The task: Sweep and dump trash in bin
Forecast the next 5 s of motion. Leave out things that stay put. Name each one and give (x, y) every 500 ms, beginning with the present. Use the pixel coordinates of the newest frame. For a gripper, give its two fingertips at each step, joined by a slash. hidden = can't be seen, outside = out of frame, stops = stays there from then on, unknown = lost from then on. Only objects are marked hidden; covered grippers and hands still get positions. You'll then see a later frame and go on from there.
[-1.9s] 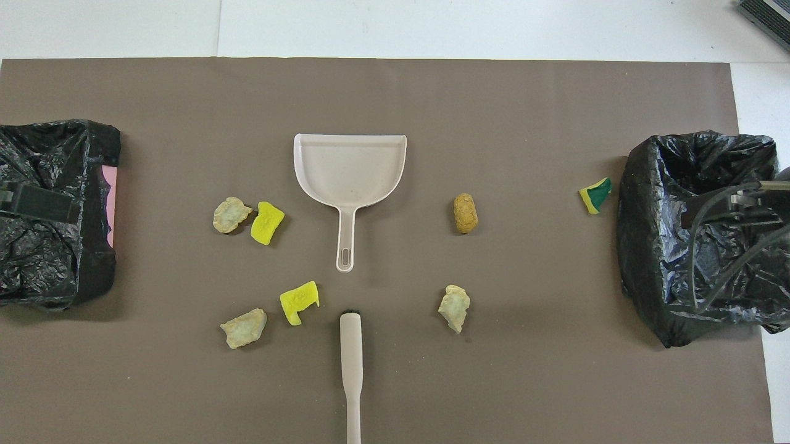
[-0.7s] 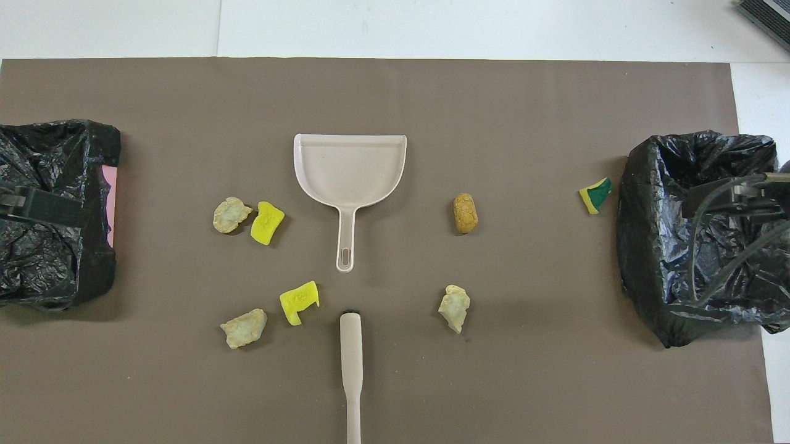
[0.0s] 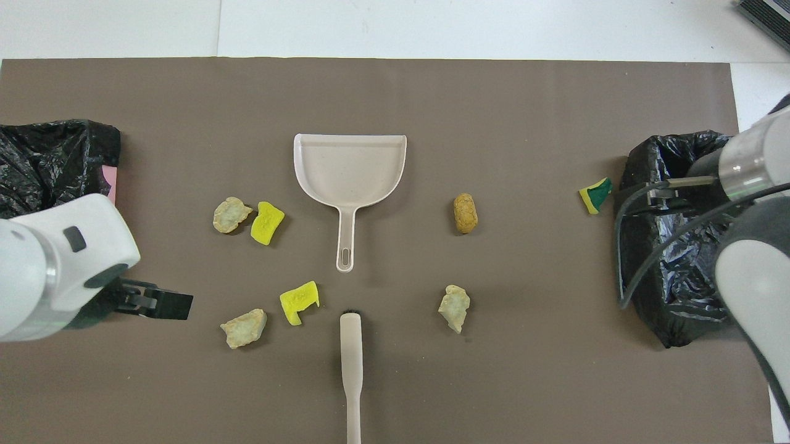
beige dustpan: (349, 185) (349, 185) (349, 185) (349, 185) (349, 185) (348, 185) (348, 184) (353, 183) (374, 178) (395, 191) (408, 208)
beige hand brush: (352, 380) (352, 380) (352, 380) (352, 380) (352, 380) (352, 380) (356, 380) (343, 373) (314, 349) (270, 293) (224, 243)
L-shaped yellow sponge piece: (299, 301) (299, 301) (299, 301) (299, 301) (299, 301) (299, 301) (299, 301) (299, 301) (295, 298) (265, 273) (241, 252)
robot's left gripper: (182, 299)/(115, 285) (291, 343)/(232, 332) (350, 391)/(297, 380) (375, 431)/(327, 421) (368, 438)/(338, 433) (366, 435)/(343, 431) (361, 431)/(347, 429) (343, 420)/(329, 419) (320, 393)/(306, 391) (281, 346)/(268, 344) (230, 284)/(216, 283)
robot's right gripper: (682, 210)/(618, 212) (548, 193)/(496, 194) (469, 206)/(421, 199) (410, 223)/(365, 210) (385, 246)/(340, 240) (383, 244)/(347, 239) (385, 240)/(350, 240) (381, 238)/(360, 241) (391, 229)/(375, 230) (430, 229)/(415, 235) (474, 232)/(466, 246)

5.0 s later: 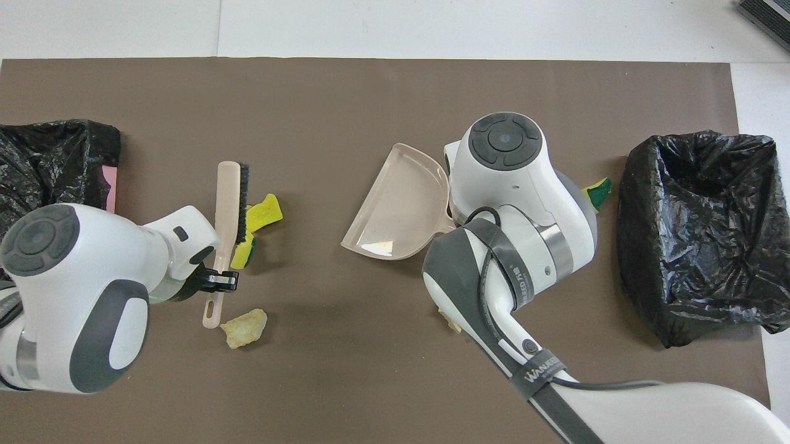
beige dustpan: (409, 207) (394, 245) (385, 257) (378, 263) (378, 264) (378, 264) (379, 279) (373, 291) (363, 297) (359, 298) (362, 291)
beige hand brush: (225, 243) (184, 226) (190, 241) (240, 267) (281, 281) (297, 286) (239, 308) (201, 348) (215, 351) (272, 326) (306, 323)
rounded beige food scrap: hidden (231, 215) (231, 215) (275, 234) (316, 251) (347, 264) (350, 283) (346, 295) (335, 301) (350, 304) (355, 299)
angular beige food scrap: (243, 328) (243, 328) (243, 328) (243, 328) hidden hidden hidden (243, 328) (245, 328) (297, 297) (318, 270)
yellow sponge chunk: (263, 213) (263, 213) (263, 213) (307, 225) (350, 237) (381, 245) (380, 257) (374, 268) (364, 273) (363, 275) hidden
L-shaped yellow sponge piece: (241, 252) (258, 263) (262, 265) (268, 276) (292, 290) (307, 301) (305, 302) (305, 302) (294, 308) (330, 286) (345, 261)
robot's left gripper: (231, 285)/(217, 284) (184, 264)/(170, 263) (192, 279)/(178, 277) (234, 303)/(220, 300) (298, 332)/(285, 327) (299, 325)/(284, 323) (257, 343)/(242, 346) (227, 377)/(213, 385) (236, 382)/(223, 390) (295, 355)/(283, 361) (331, 353)/(318, 358)
robot's right gripper: (474, 231)/(466, 245) (463, 248)/(461, 264) (448, 256)/(446, 272) (443, 260)/(441, 276) (442, 261)/(440, 276) (442, 260)/(441, 276) (443, 259)/(445, 275) (437, 266)/(440, 282) (429, 274)/(432, 289) stops

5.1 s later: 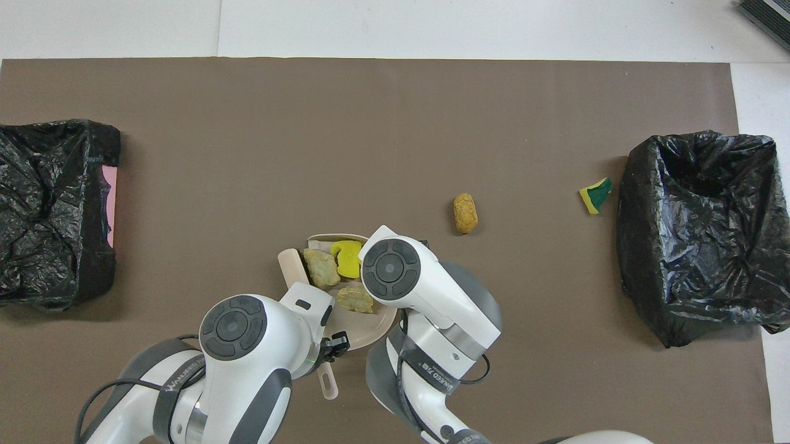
beige dustpan: (363, 290) (374, 276) (406, 249) (507, 233) (608, 217) (708, 212) (772, 242) (780, 250) (779, 252) (778, 255) (747, 250)
beige hand brush: (310, 323) (292, 322) (317, 356) (333, 368) (349, 380) (362, 390) stops
rounded beige food scrap: (355, 298) (367, 283) (395, 257) (494, 243) (593, 229) (692, 226) (757, 251) (763, 257) (743, 266) (722, 275) (709, 281)
angular beige food scrap: (320, 266) (333, 252) (363, 222) (463, 206) (562, 189) (661, 182) (720, 214) (721, 225) (704, 228) (687, 231) (675, 233)
yellow sponge chunk: hidden (388, 261) (420, 235) (521, 220) (622, 206) (723, 203) (784, 223) (789, 218) hidden hidden hidden
L-shaped yellow sponge piece: (347, 258) (360, 242) (391, 215) (491, 199) (590, 183) (690, 177) (752, 204) (757, 211) (742, 218) (727, 226) (717, 231)
robot's left gripper: (331, 355)/(318, 360) (312, 351)/(299, 357) (333, 396)/(319, 399) (365, 432)/(351, 434) (375, 438)/(362, 441) (374, 439)/(360, 441) (383, 437)/(349, 437) (371, 373)/(320, 367) (268, 254)/(209, 245) (139, 205)/(68, 196) (130, 188)/(57, 178)
robot's right gripper: (430, 274)/(431, 290) (441, 263)/(442, 278) (475, 238)/(476, 254) (548, 214)/(549, 231) (665, 198)/(666, 216) outside outside outside outside outside outside

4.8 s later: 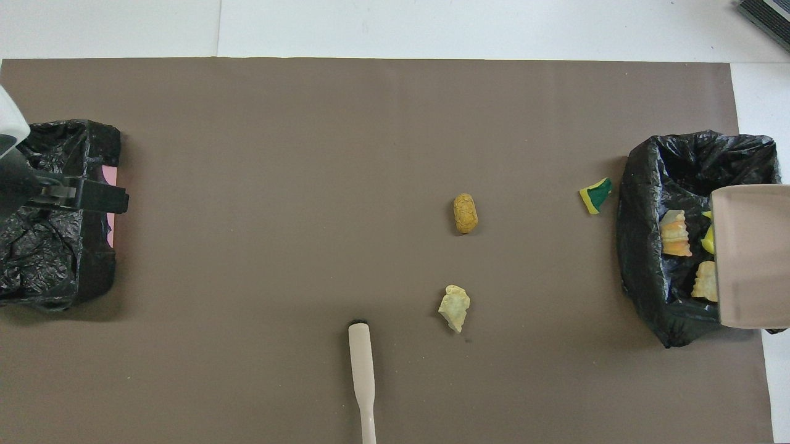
beige dustpan: (778, 257) (683, 237) (588, 217) (503, 199) (463, 191) (407, 190) (378, 188) stops
golden brown nugget: (465, 212) hidden hidden hidden hidden hidden hidden hidden hidden (447, 215) (447, 215)
robot's left gripper: (125, 189)/(50, 179) (137, 197)/(64, 186) (106, 192)/(32, 185) (91, 199)/(15, 194) (83, 213)/(7, 209) (75, 219)/outside (77, 219)/(2, 216) (79, 216)/(4, 213) (131, 197)/(61, 189) (257, 183)/(200, 174) (356, 206)/(305, 203)
robot's right gripper: outside (736, 230)/(737, 250) (623, 233)/(618, 250) (564, 237)/(552, 250) (500, 247)/(485, 252) (419, 249)/(403, 249) (384, 243)/(368, 242) (402, 236)/(362, 233) (401, 280)/(351, 282) (398, 346)/(349, 353) (395, 405)/(351, 413)

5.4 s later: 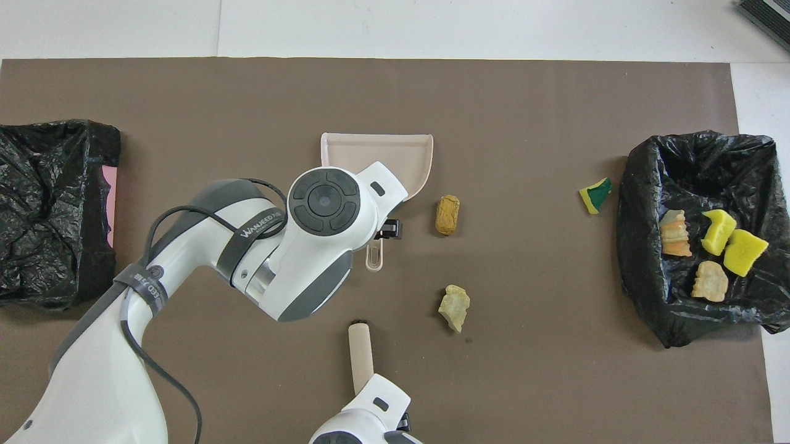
beige dustpan: (377, 185) (377, 185) (376, 184) (375, 182) (359, 167) (328, 173) (311, 219) (310, 238) (310, 240) stops
beige hand brush: (363, 387) (363, 388) (361, 390) (366, 392) (391, 379) (471, 337) (608, 249) (613, 235) (580, 239) (516, 239) (532, 235)
green and yellow sponge piece: (595, 195) (595, 195) (595, 195) (595, 195) (595, 195) (595, 195) (595, 195) (595, 195) hidden (479, 203) (479, 203)
robot's left gripper: (384, 232)/(336, 229) (391, 233)/(350, 232) (382, 228)/(367, 228) (358, 215)/(343, 213) (307, 216)/(293, 207) (269, 224)/(260, 211) (253, 243)/(250, 228) (255, 257)/(252, 242) (255, 260)/(253, 245) stops
robot's right gripper: (390, 417)/(356, 424) (382, 429)/(355, 433) (374, 436)/(361, 437) (396, 422)/(383, 421) (455, 389)/(441, 386) (553, 320)/(539, 319) (632, 274)/(617, 275) (622, 263)/(609, 265) (536, 280)/(523, 282) (543, 266)/(530, 270) (563, 259)/(550, 262)

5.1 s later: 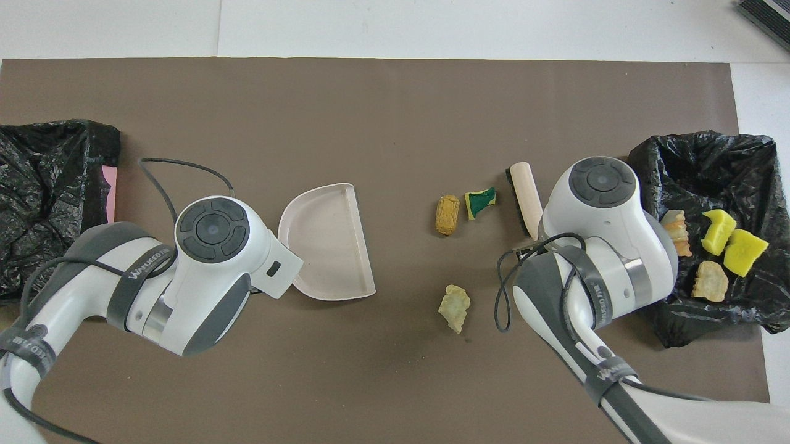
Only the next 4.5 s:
beige dustpan: (314, 245) (327, 255) (327, 259) (323, 265) (321, 268) stops
beige hand brush: (537, 234) (493, 246) (424, 270) (398, 280) (425, 277) (479, 326) (497, 351) (484, 350) (436, 339) (362, 327)
golden brown nugget: (447, 215) (439, 220) (388, 263) (377, 301) (379, 302) (378, 306) (379, 307) (382, 299) (376, 297) (320, 283)
pale cream food scrap: (454, 307) (454, 307) hidden hidden hidden (454, 307) (454, 307) (454, 307) (417, 302) (348, 294)
green and yellow sponge piece: (479, 203) (460, 210) (399, 240) (358, 258) (354, 259) (352, 263) (353, 264) (351, 259) (353, 261) (330, 247)
robot's left gripper: (259, 263)/(257, 248) (272, 273)/(270, 258) (271, 277)/(270, 262) (268, 283)/(266, 268) (267, 285)/(265, 270) stops
robot's right gripper: (555, 261)/(543, 264) (493, 276)/(482, 280) (419, 310)/(408, 313) (401, 311)/(388, 313) (459, 313)/(445, 313) (496, 374)/(482, 373) (499, 393)/(485, 392) (489, 390)/(476, 388) (441, 376)/(428, 374) (360, 362)/(347, 360)

